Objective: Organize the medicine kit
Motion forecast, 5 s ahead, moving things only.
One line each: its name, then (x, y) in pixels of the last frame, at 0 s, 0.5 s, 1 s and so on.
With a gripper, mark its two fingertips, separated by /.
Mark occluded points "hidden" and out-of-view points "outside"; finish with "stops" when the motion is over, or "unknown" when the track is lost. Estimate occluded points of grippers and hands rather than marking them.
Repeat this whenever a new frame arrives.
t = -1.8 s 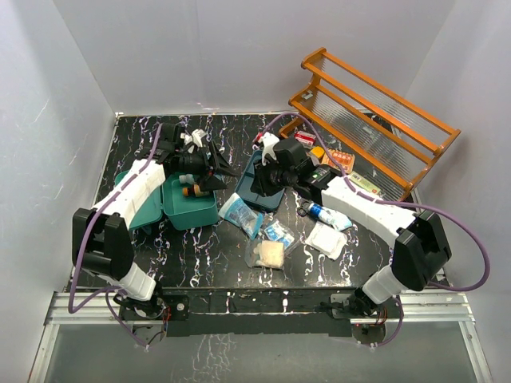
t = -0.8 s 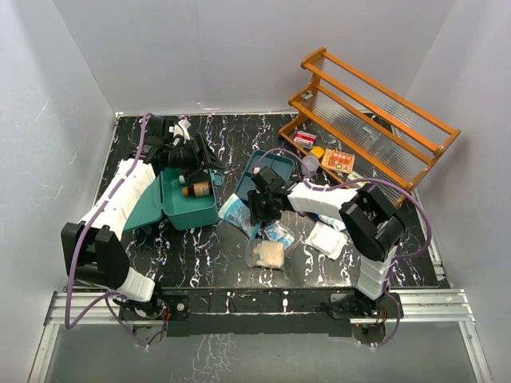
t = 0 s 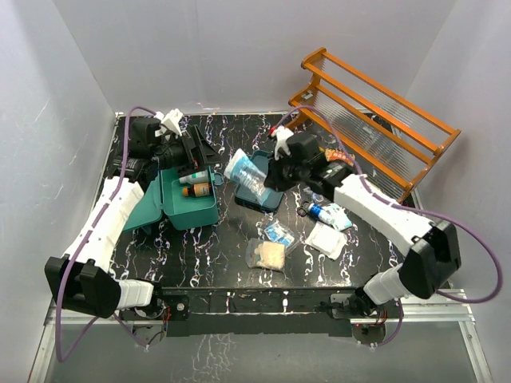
long blue and white pouch: (248, 175) (237, 163) (235, 179) (232, 178) (238, 169) (224, 168) (189, 177) (187, 191) (190, 198) (188, 201) (187, 203)
robot's left gripper: (205, 167)/(223, 158) (213, 161)/(227, 161) (219, 162)/(225, 162) (223, 176)/(227, 175) (225, 173)/(226, 173) (216, 171)/(217, 171) (179, 180)/(181, 179) (179, 190)/(182, 189) (190, 199)/(195, 196) (171, 199)/(185, 192) (162, 199)/(176, 193)
robot's right gripper: (263, 184)/(265, 184) (254, 166)/(255, 165) (253, 177)/(254, 175) (250, 178)/(251, 176) (252, 171)/(253, 170) (271, 166)/(282, 160) (259, 173)/(270, 170) (255, 176)/(265, 173) (253, 176)/(263, 173) stops

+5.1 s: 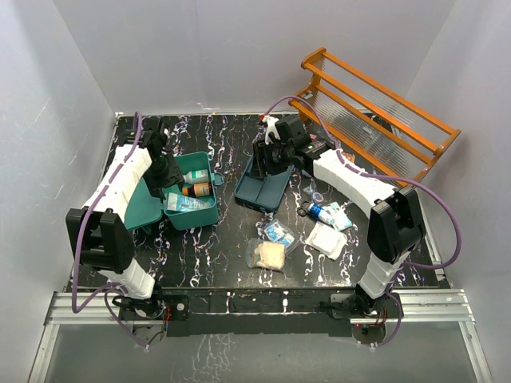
clear bag of beige gloves: (267, 254) (267, 254) (267, 254) (267, 254) (267, 254) (267, 254) (267, 254) (267, 254) (267, 254) (268, 254) (265, 243)
robot's left gripper: (166, 198)/(180, 191) (174, 207)/(189, 200) (181, 211)/(194, 205) (183, 213)/(195, 208) (181, 200)/(194, 195) (189, 202)/(195, 200) (192, 212)/(197, 211) (187, 192)/(196, 189) (181, 185)/(200, 178) (198, 195)/(217, 188) (199, 186)/(215, 180)
robot's right gripper: (251, 174)/(261, 172) (252, 174)/(262, 172) (254, 179)/(264, 177) (257, 181)/(266, 179) (262, 178)/(272, 176) (271, 179)/(282, 178) (274, 185)/(285, 185) (273, 217)/(286, 215) (268, 250)/(282, 245) (275, 251)/(278, 250) (273, 240)/(276, 240)

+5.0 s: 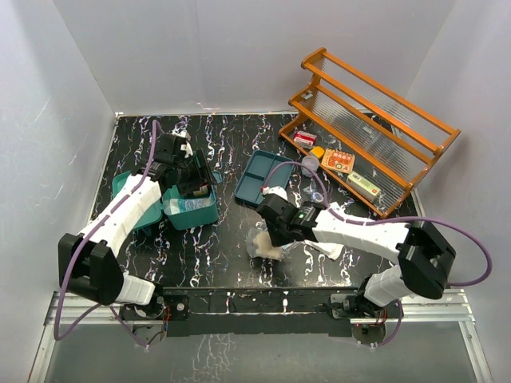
long blue and white pouch: (188, 205) (188, 205) (187, 206) (183, 211) stops
clear bag of beige gloves: (265, 244) (261, 233) (253, 218) (238, 197) (198, 174) (177, 206) (185, 210) stops
brown bottle with orange cap: (196, 190) (196, 190) (197, 191) (196, 199) (196, 198) hidden hidden hidden (196, 198) stops
white bottle with green label: hidden (194, 178) (197, 179) hidden hidden hidden hidden hidden (202, 184) (202, 184) (205, 188)
robot's left gripper: (199, 187)/(215, 181) (204, 170)/(213, 166) (211, 171)/(214, 170) (211, 188)/(221, 185) (158, 157)/(174, 150) (106, 168)/(123, 156) (118, 176)/(136, 165) (132, 177)/(152, 166) (180, 199)/(202, 192) (213, 178)/(224, 177) (223, 181)/(225, 181)
robot's right gripper: (273, 241)/(276, 240) (273, 230)/(275, 230) (264, 215)/(267, 214) (252, 196)/(255, 195) (209, 174)/(212, 174) (185, 204)/(188, 204) (188, 205)/(192, 205) (191, 196)/(201, 195) (248, 167)/(258, 168) (269, 166)/(279, 167) (272, 170)/(282, 170)

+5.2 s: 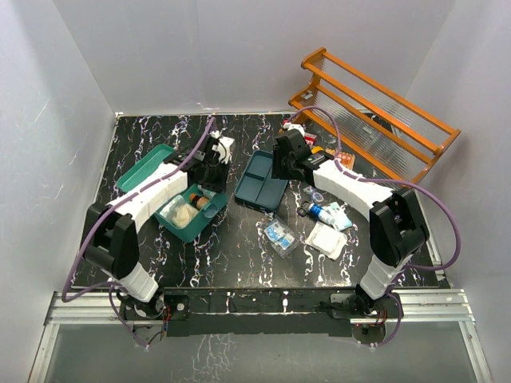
clear bag of blue sachets: (280, 237) (280, 237) (280, 237) (280, 237) (280, 237) (280, 237) (280, 237) (273, 230) (258, 222) (218, 215) (177, 209)
robot's left gripper: (222, 190)/(225, 191) (211, 195)/(228, 198) (192, 186)/(202, 185) (179, 209)/(185, 207) (175, 217)/(184, 215) (173, 199)/(188, 195) (177, 185)/(195, 180) (186, 181)/(205, 174) (185, 177)/(203, 168) (151, 140)/(171, 128) (130, 146)/(151, 132)
robot's right gripper: (273, 173)/(283, 173) (272, 177)/(281, 177) (276, 185)/(285, 185) (281, 195)/(292, 195) (284, 211)/(297, 211) (280, 223)/(294, 220) (279, 232)/(290, 227) (279, 231)/(281, 230) (263, 210)/(265, 210) (207, 173)/(208, 172) (175, 200)/(176, 199)

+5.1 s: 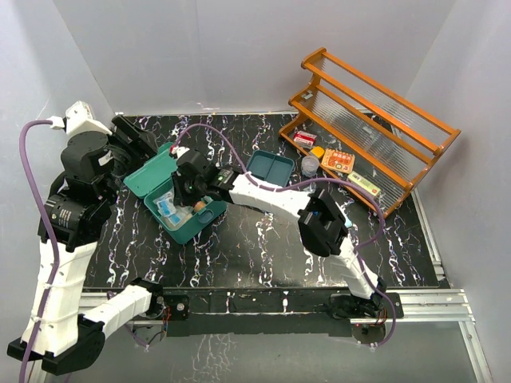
robot's left gripper: (130, 147)/(151, 133) (130, 149)/(152, 135) (133, 148)/(156, 134) (163, 175)/(173, 170) (173, 211)/(180, 208) (177, 218)/(184, 216) (176, 209)/(185, 207) (176, 207)/(179, 206) (181, 211)/(184, 210) (175, 193)/(186, 189) (176, 173)/(192, 167)
robot's right gripper: (175, 203)/(177, 202) (180, 214)/(182, 213) (173, 201)/(184, 197) (216, 179)/(223, 178) (254, 187)/(260, 186) (263, 190)/(268, 190) (265, 189)/(270, 189) (269, 190)/(274, 190) (273, 190)/(278, 190) (310, 204)/(320, 208) (333, 228)/(344, 234)

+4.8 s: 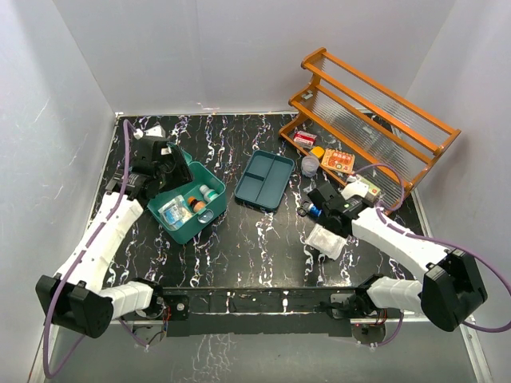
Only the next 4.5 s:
white gauze packet: (327, 240) (327, 240) (325, 241) (311, 234) (280, 211) (241, 184) (189, 188) (181, 209) stops
robot's left gripper: (176, 180)/(191, 174) (177, 171)/(194, 164) (172, 166)/(192, 159) (194, 170)/(212, 165) (219, 183)/(233, 177) (202, 175)/(218, 167) (126, 147)/(146, 131) (119, 158)/(139, 142) (124, 163)/(143, 147) (121, 163)/(141, 147)
robot's right gripper: (327, 222)/(340, 228) (331, 233)/(342, 238) (331, 237)/(334, 239) (318, 234)/(320, 235) (292, 197)/(293, 197) (245, 176)/(247, 176) (190, 184)/(191, 183) (185, 206)/(187, 205) (182, 213)/(184, 212) (181, 207)/(187, 203)

